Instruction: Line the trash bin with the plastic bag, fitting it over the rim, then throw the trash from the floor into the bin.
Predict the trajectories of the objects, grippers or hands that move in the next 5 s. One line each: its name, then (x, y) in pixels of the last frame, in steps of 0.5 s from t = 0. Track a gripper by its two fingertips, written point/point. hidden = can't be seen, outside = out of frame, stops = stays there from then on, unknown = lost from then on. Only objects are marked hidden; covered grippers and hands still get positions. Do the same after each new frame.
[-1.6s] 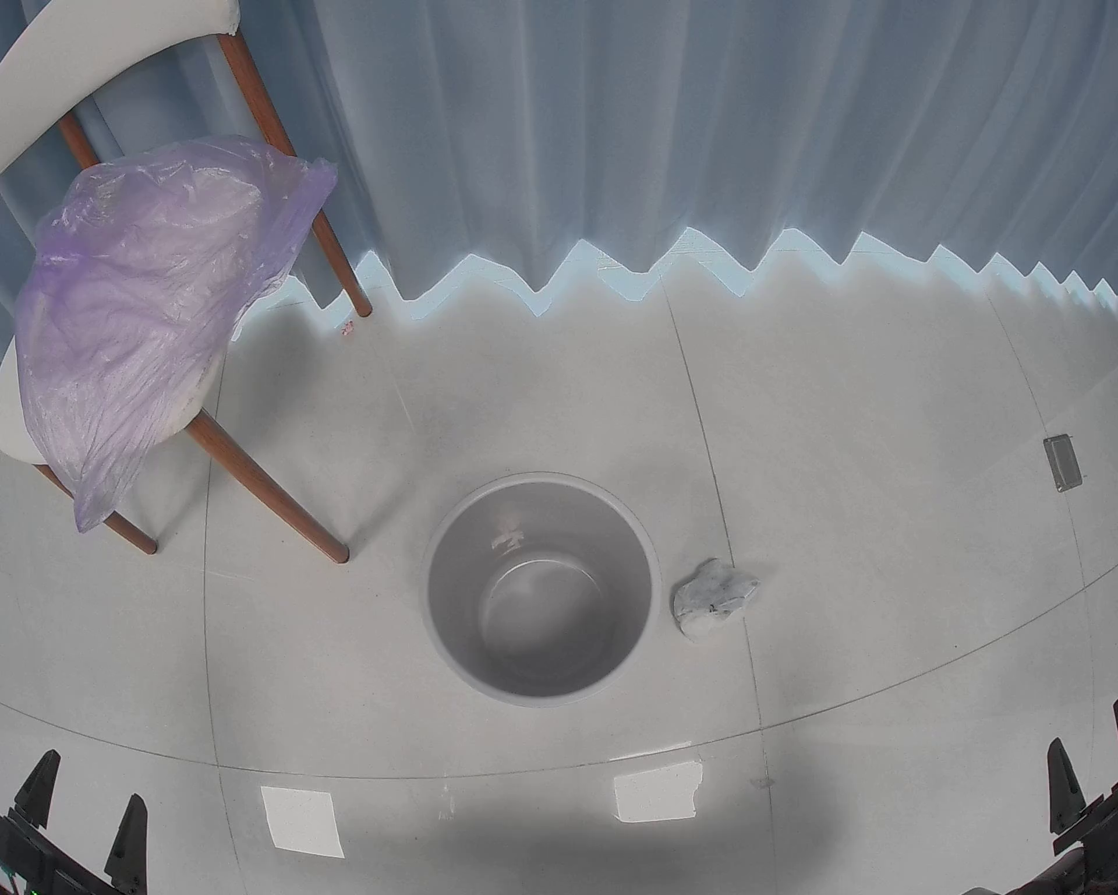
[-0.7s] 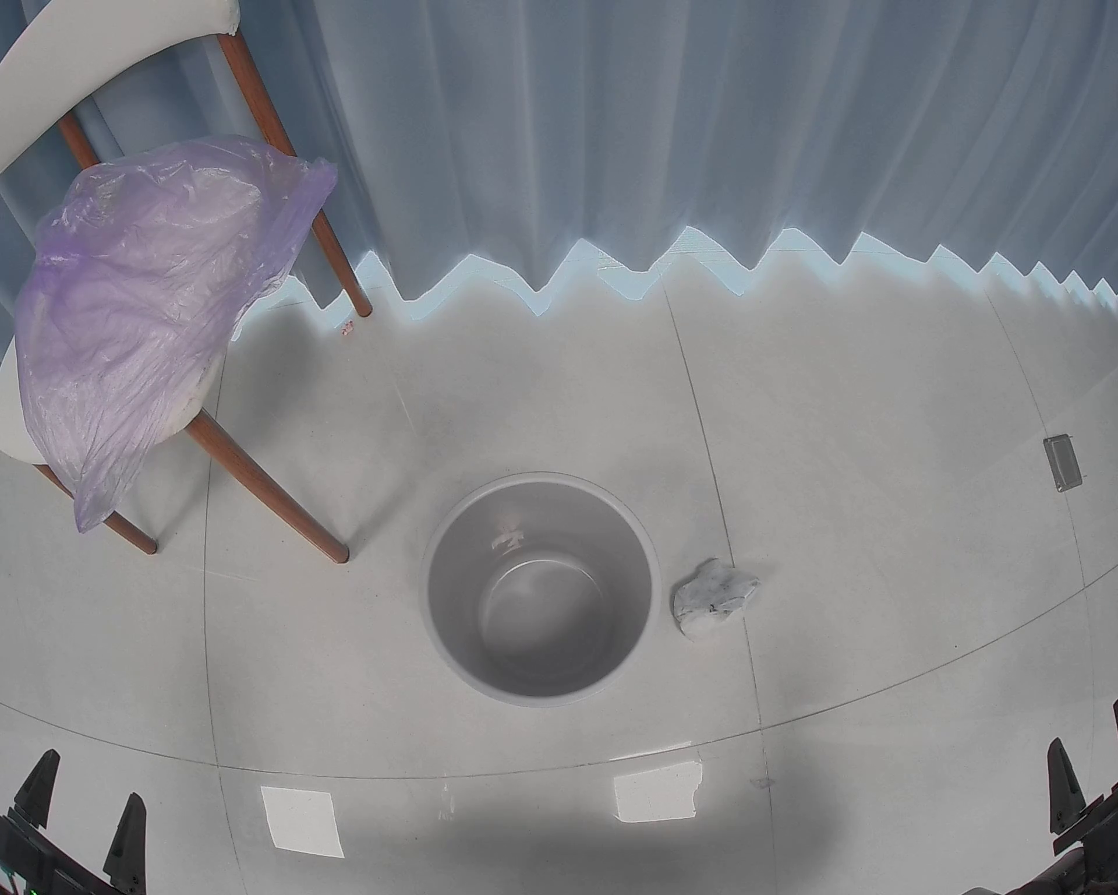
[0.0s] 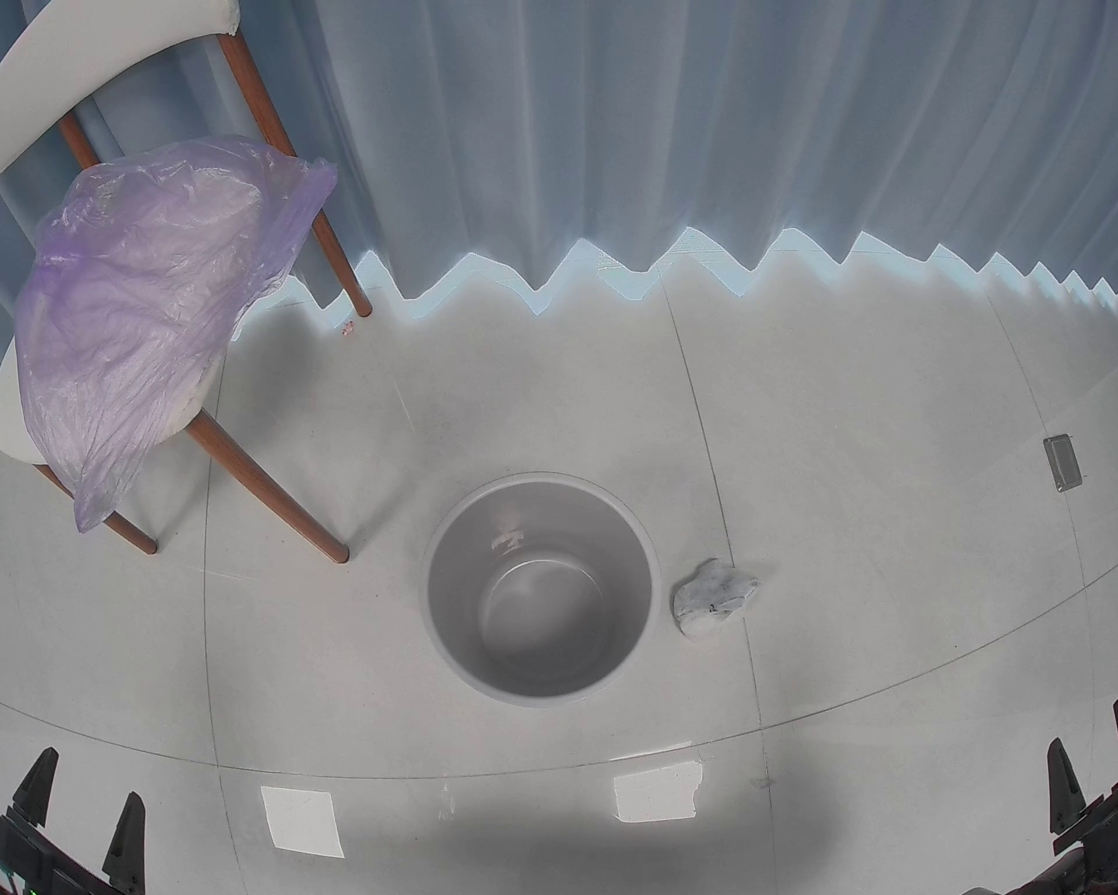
purple plastic bag: (150, 297) (150, 297) (150, 297) (150, 297) (150, 297) (150, 297) (150, 297) (150, 297) (147, 298) (150, 307) (168, 329)
robot's left gripper: (55, 752)/(136, 797) (23, 712)/(105, 780) outside/(68, 711) (31, 553)/(115, 632) (102, 471)/(184, 531) (163, 352)/(237, 425) (150, 333)/(219, 393) (143, 340)/(212, 396) (157, 366)/(167, 374) (150, 377)/(155, 379) (170, 405)/(175, 407)

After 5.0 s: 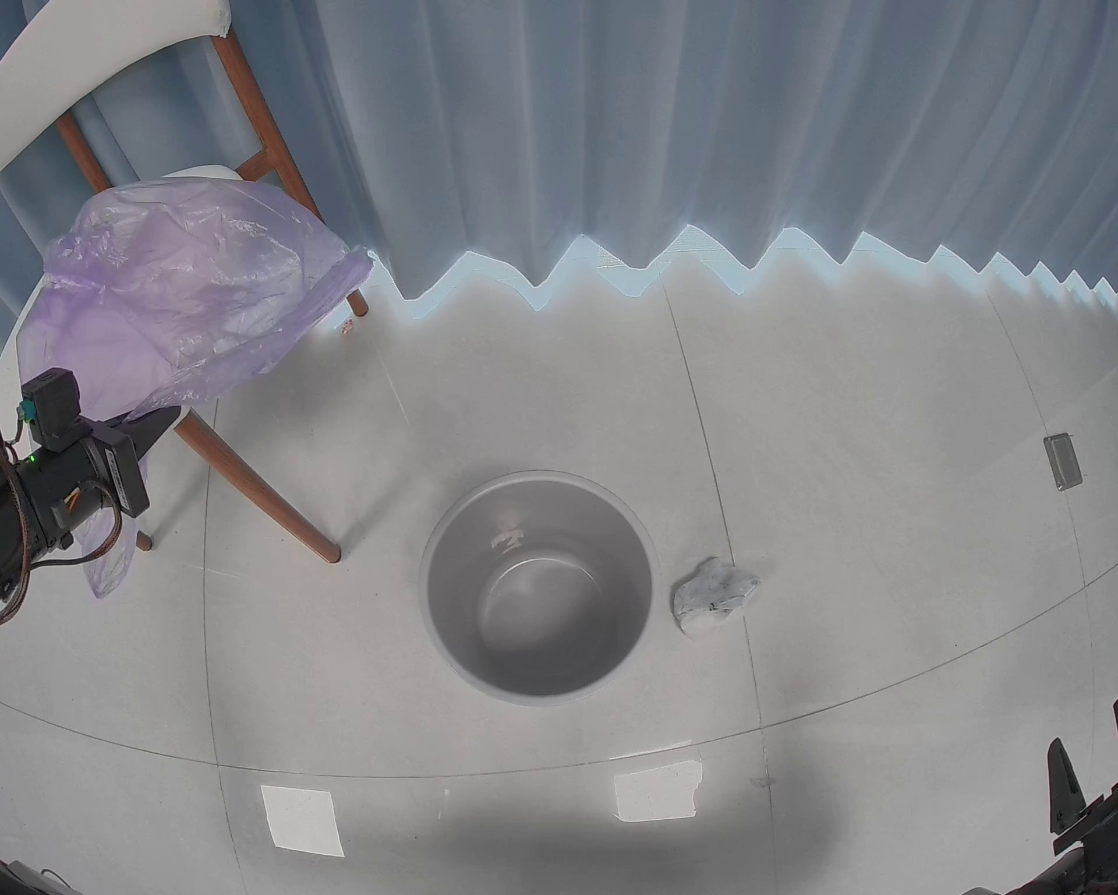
purple plastic bag: (168, 329) (198, 345) (246, 374) (335, 418) (480, 454) (527, 481) (573, 507) (510, 559) (501, 586) (529, 559) (532, 581)
robot's left gripper: (170, 405)/(175, 407) (189, 381)/(193, 382) (243, 401)/(247, 402) (343, 483)/(347, 486) (465, 414)/(470, 416) (598, 432)/(605, 434) (542, 443)/(548, 445) (505, 544)/(511, 548) (542, 629)/(548, 635) (562, 440)/(568, 443) (550, 453)/(555, 454)

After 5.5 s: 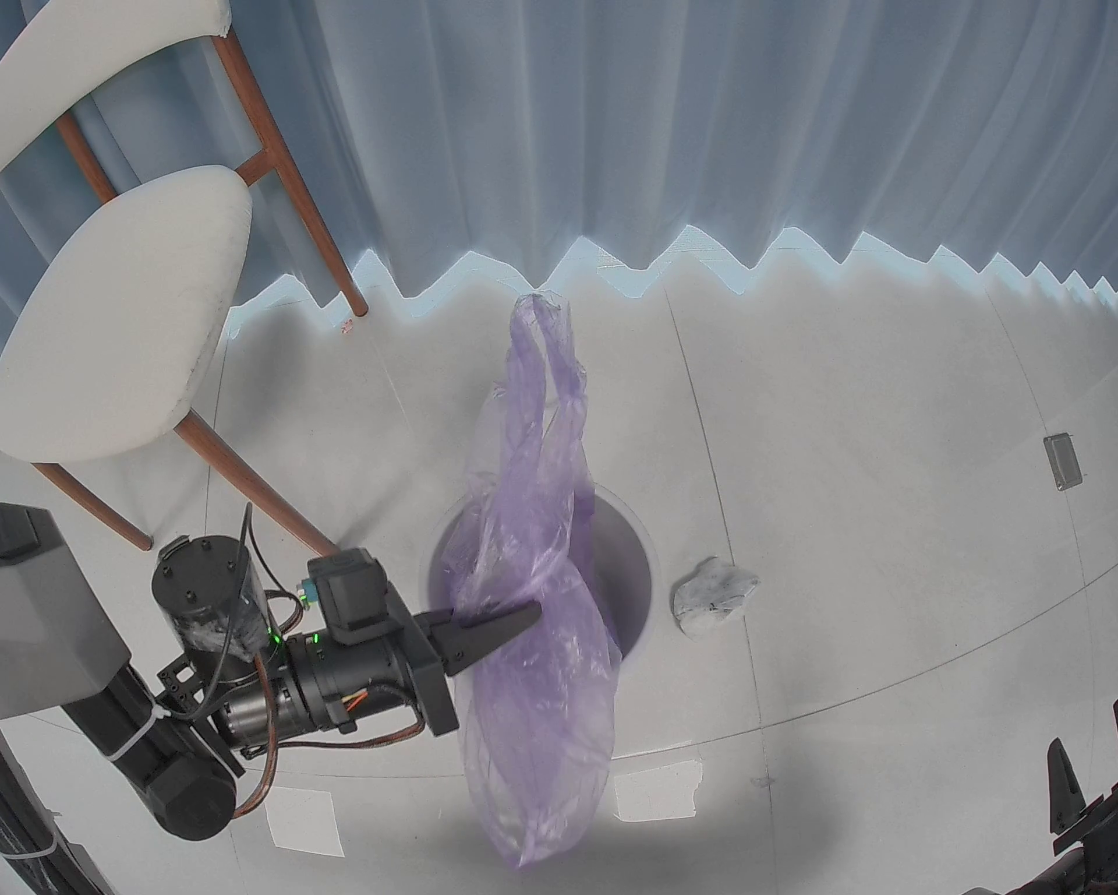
purple plastic bag: (535, 603) (535, 614) (535, 596) (544, 598) (560, 613) (584, 633) (587, 632) (587, 631) (590, 630) (594, 626) (605, 614)
robot's left gripper: (530, 605)/(534, 608) (481, 670)/(485, 673) (480, 637)/(485, 640) (504, 621)/(509, 624) (538, 665)/(543, 669) (579, 741)/(583, 745) (578, 739)/(583, 744) (578, 740)/(583, 744) (579, 741)/(584, 745) (575, 741)/(580, 746) (560, 697)/(585, 717)
robot's right gripper: (1057, 744)/(1116, 709) (1057, 744)/(1116, 709) (1074, 730)/outside (1069, 607)/(1084, 614) (854, 531)/(899, 556) (676, 526)/(744, 539) (665, 577)/(738, 574) (660, 574)/(723, 561) (649, 588)/(718, 576) (648, 558)/(700, 555) (684, 524)/(688, 525)

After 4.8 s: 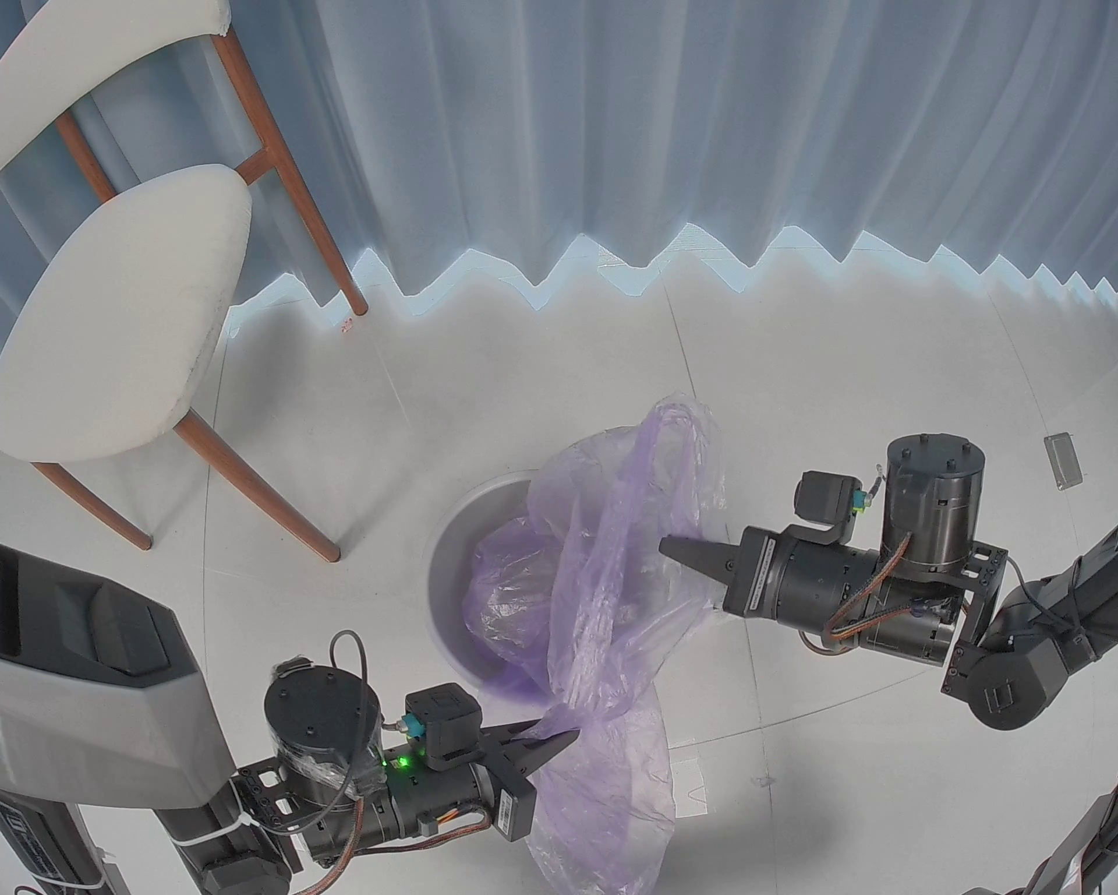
purple plastic bag: (597, 624) (616, 599) (629, 590) (632, 591) (632, 592) (628, 588) (608, 566) (587, 545) (566, 554) (576, 554) (581, 560)
robot's left gripper: (570, 723)/(575, 727) (514, 617)/(609, 675) (510, 611)/(601, 666) (512, 636)/(599, 687) (560, 676)/(647, 717) (613, 702)/(645, 714) (584, 597)/(588, 598) (534, 506)/(538, 505) (534, 540)/(538, 540) (522, 557)/(526, 557) (522, 595)/(526, 596)
robot's right gripper: (668, 551)/(672, 551) (724, 477)/(727, 479) (763, 439)/(765, 442) (765, 438)/(767, 441) (767, 437)/(769, 440) (769, 426)/(771, 429) (741, 450)/(743, 453) (684, 521)/(686, 522) (649, 579)/(652, 581) (663, 568)/(666, 569) (693, 551)/(696, 553)

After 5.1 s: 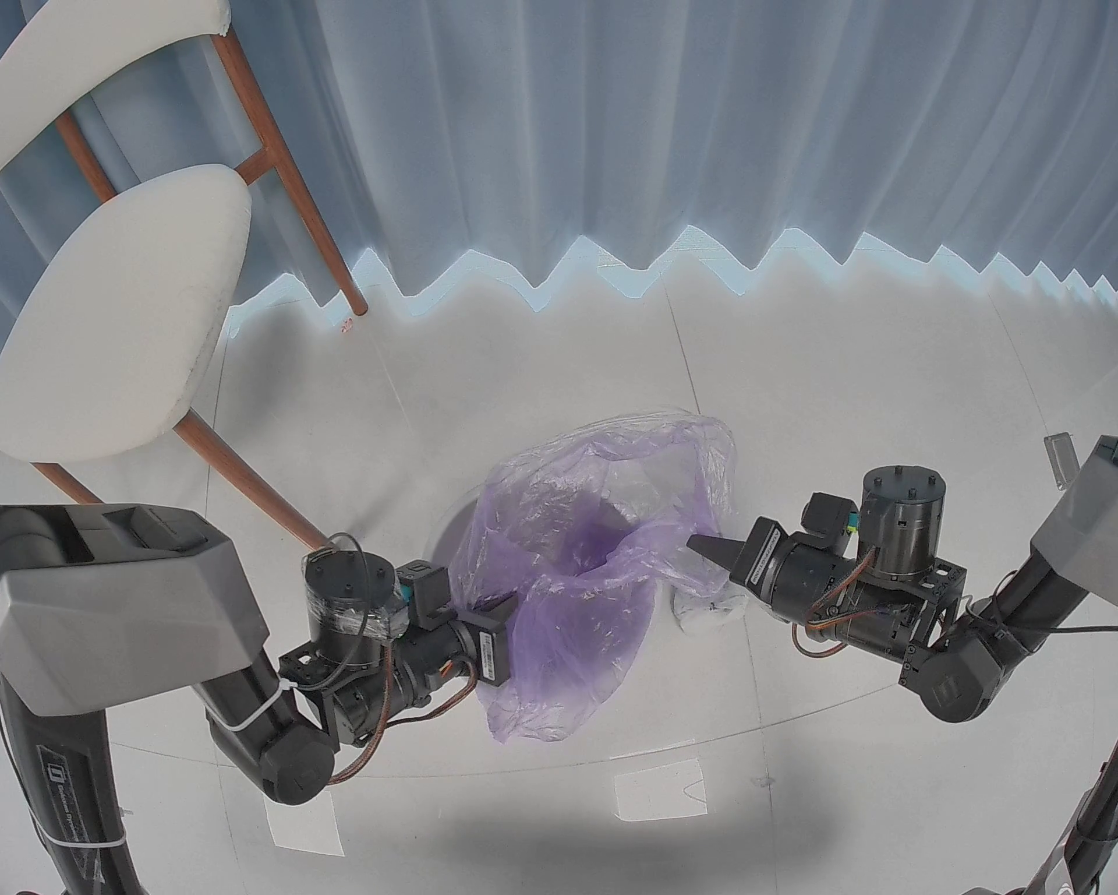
purple plastic bag: (582, 561) (578, 580) (563, 583) (548, 586) (541, 589) (539, 591) (537, 593) (535, 596) (535, 596) (545, 591) (550, 650)
white chair with wooden legs: (136, 276) (126, 308) (124, 315) (123, 322) stops
robot's left gripper: (509, 597)/(513, 599) (493, 587)/(497, 588) (459, 590)/(463, 591) (404, 561)/(408, 561) (401, 585)/(405, 585) (388, 581)/(392, 582) (400, 576)/(404, 577) (401, 567)/(405, 569) (400, 566)/(404, 567) (390, 578)/(394, 579) (360, 657)/(364, 658)
robot's right gripper: (695, 546)/(698, 549) (697, 542)/(700, 545) (692, 535)/(696, 538) (673, 490)/(676, 492) (692, 494)/(697, 496) (653, 484)/(703, 540) (581, 491)/(637, 554) (575, 483)/(625, 545) (601, 520)/(604, 523) (646, 616)/(650, 619) (731, 730)/(735, 730)

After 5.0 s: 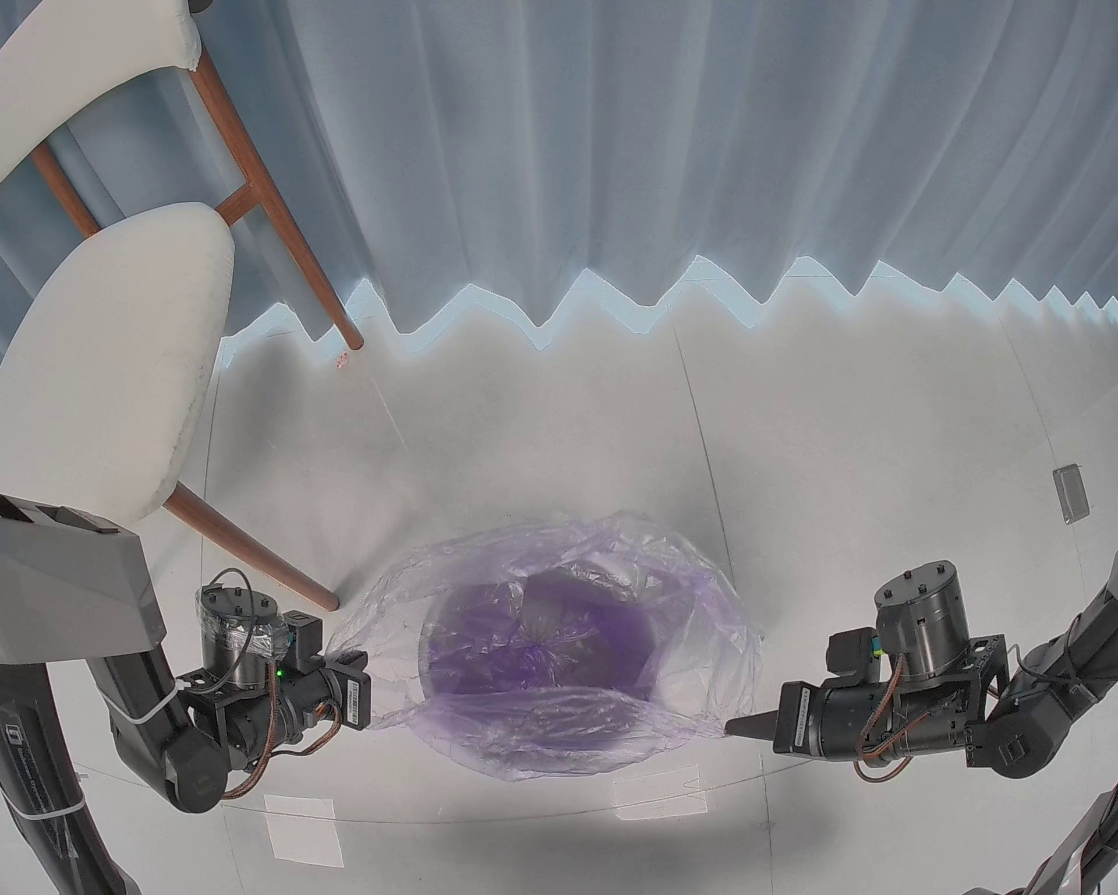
purple plastic bag: (550, 650) (548, 666) (542, 704) (545, 731) (549, 709) (553, 688) (557, 666) stops
robot's left gripper: (360, 657)/(364, 658) (352, 665)/(356, 666) (358, 709)/(362, 711) (354, 727)/(358, 729) (366, 706)/(371, 709) (352, 696)/(402, 719) (316, 641)/(406, 657) (333, 539)/(388, 491) (363, 681)/(396, 672) (321, 596)/(354, 603) (354, 520)/(426, 571)
robot's right gripper: (731, 730)/(735, 730) (734, 768)/(738, 768) (725, 828)/(729, 826) (732, 810)/(737, 809) (692, 837)/(762, 809) (675, 804)/(740, 776) (690, 763)/(748, 722) (735, 655)/(788, 627) (769, 611)/(820, 588) (772, 603)/(826, 582) (743, 592)/(806, 579)

